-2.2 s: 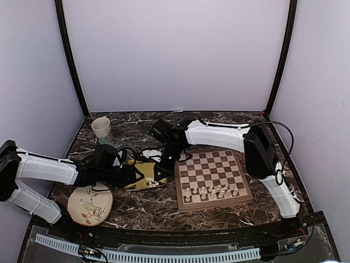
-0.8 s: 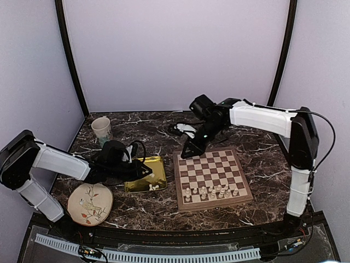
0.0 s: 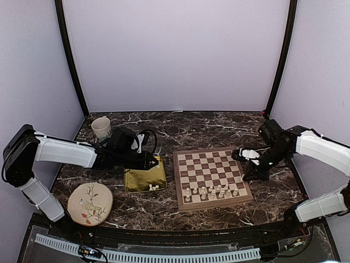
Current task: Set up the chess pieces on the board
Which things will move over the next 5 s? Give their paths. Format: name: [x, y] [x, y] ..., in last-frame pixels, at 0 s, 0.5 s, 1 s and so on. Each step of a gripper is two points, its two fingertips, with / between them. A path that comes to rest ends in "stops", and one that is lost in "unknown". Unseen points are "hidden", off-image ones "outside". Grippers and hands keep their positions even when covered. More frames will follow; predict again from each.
white chess rook: [243, 178] [243, 191] stops
white chess knight: [157, 166] [159, 168] [159, 167] [167, 160] hidden hidden hidden hidden hidden hidden hidden
robot's left gripper: [155, 163]/[158, 163] [156, 164]/[159, 164] [157, 164]/[160, 164] [166, 156]/[168, 156] [200, 157]/[202, 159] [197, 181]/[198, 184] [200, 193]/[200, 196] [199, 193]/[200, 197] [198, 195]/[199, 198] [198, 194]/[199, 199] [199, 191]/[200, 197]
robot's right gripper: [244, 179]/[245, 176] [245, 192]/[246, 189] [245, 191]/[245, 187] [239, 171]/[240, 166] [228, 147]/[230, 143] [241, 146]/[244, 143] stops

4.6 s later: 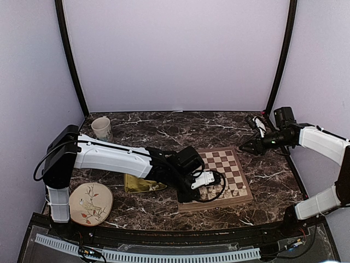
white chess pawn: [151, 187] [151, 187] [151, 187] [151, 187] [151, 189] [152, 190] [154, 190] hidden hidden hidden [188, 184]
robot's left gripper: [198, 194]/[199, 199] [198, 183]/[200, 190] [150, 170]/[156, 172] [148, 183]/[152, 184] [150, 186]/[153, 186] [148, 190]/[153, 191] [154, 187]/[157, 188] [166, 170]/[168, 172] [190, 171]/[191, 173] [190, 178]/[191, 180] [188, 180]/[190, 185]

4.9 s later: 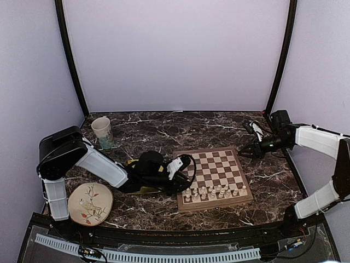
white chess pawn: [188, 184] [188, 184] [188, 184] [188, 184] [188, 184] [188, 183] [196, 176] [216, 172] [227, 179] [231, 185] [232, 186]
robot's left gripper: [188, 180]/[191, 185] [185, 159]/[190, 167] [148, 151]/[158, 157] [136, 158]/[147, 162] [135, 160]/[146, 164] [135, 160]/[146, 164] [137, 161]/[147, 165] [143, 162]/[153, 166] [145, 163]/[155, 167] stops
robot's right gripper: [239, 154]/[242, 150] [232, 152]/[234, 147] [205, 164]/[206, 159] [191, 182]/[191, 176] [186, 183]/[187, 178] [187, 183]/[188, 179] [189, 180]/[190, 178] [218, 167]/[218, 166] [228, 182]/[228, 180] [231, 183]/[232, 181] [232, 185]/[233, 183]

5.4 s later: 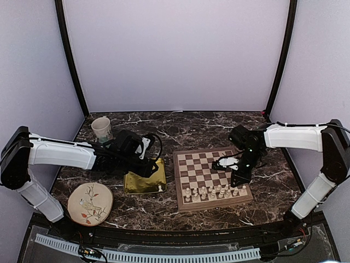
white chess pawn: [160, 188] [160, 188] [160, 188] [160, 189] [160, 189] [161, 186] [168, 173] hidden hidden hidden [183, 180]
robot's left gripper: [148, 164]/[157, 168] [147, 166]/[156, 170] [144, 179]/[154, 180] [154, 187]/[163, 187] [157, 188]/[162, 188] [160, 185]/[162, 186] [171, 168]/[172, 169] [182, 174]/[183, 176] [183, 175]/[185, 180] [177, 159]/[182, 165] [153, 150]/[163, 156]
robot's right gripper: [233, 186]/[233, 183] [232, 183]/[232, 178] [226, 170]/[227, 166] [225, 172]/[227, 167] [224, 172]/[226, 168] [224, 172]/[226, 168] [231, 167]/[233, 163] [239, 161]/[242, 158] [240, 161]/[243, 157] [235, 159]/[237, 155] [211, 158]/[212, 152]

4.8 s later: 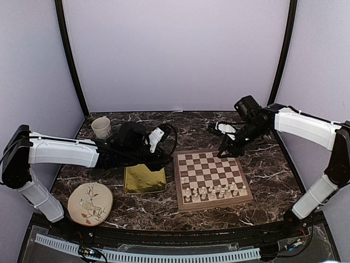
white chess pawn: [183, 180] [183, 180] [183, 180] [183, 180] [184, 179] [214, 171] [232, 174] [237, 181] [240, 185] stops
robot's left gripper: [164, 152]/[172, 159] [139, 160]/[150, 165] [131, 159]/[142, 162] [130, 161]/[141, 164] [130, 161]/[141, 164] [132, 162]/[143, 164] [136, 164]/[146, 166] [137, 165]/[147, 167] [138, 166]/[148, 167] [139, 165]/[149, 167] [140, 147]/[151, 151]
robot's right gripper: [218, 157]/[220, 151] [197, 171]/[198, 164] [184, 180]/[185, 174] [182, 182]/[182, 178] [182, 182]/[182, 179] [213, 161]/[214, 159] [236, 175]/[237, 173] [241, 183]/[241, 181] [240, 184]/[241, 181] [240, 184]/[241, 180] [242, 152]/[246, 145]

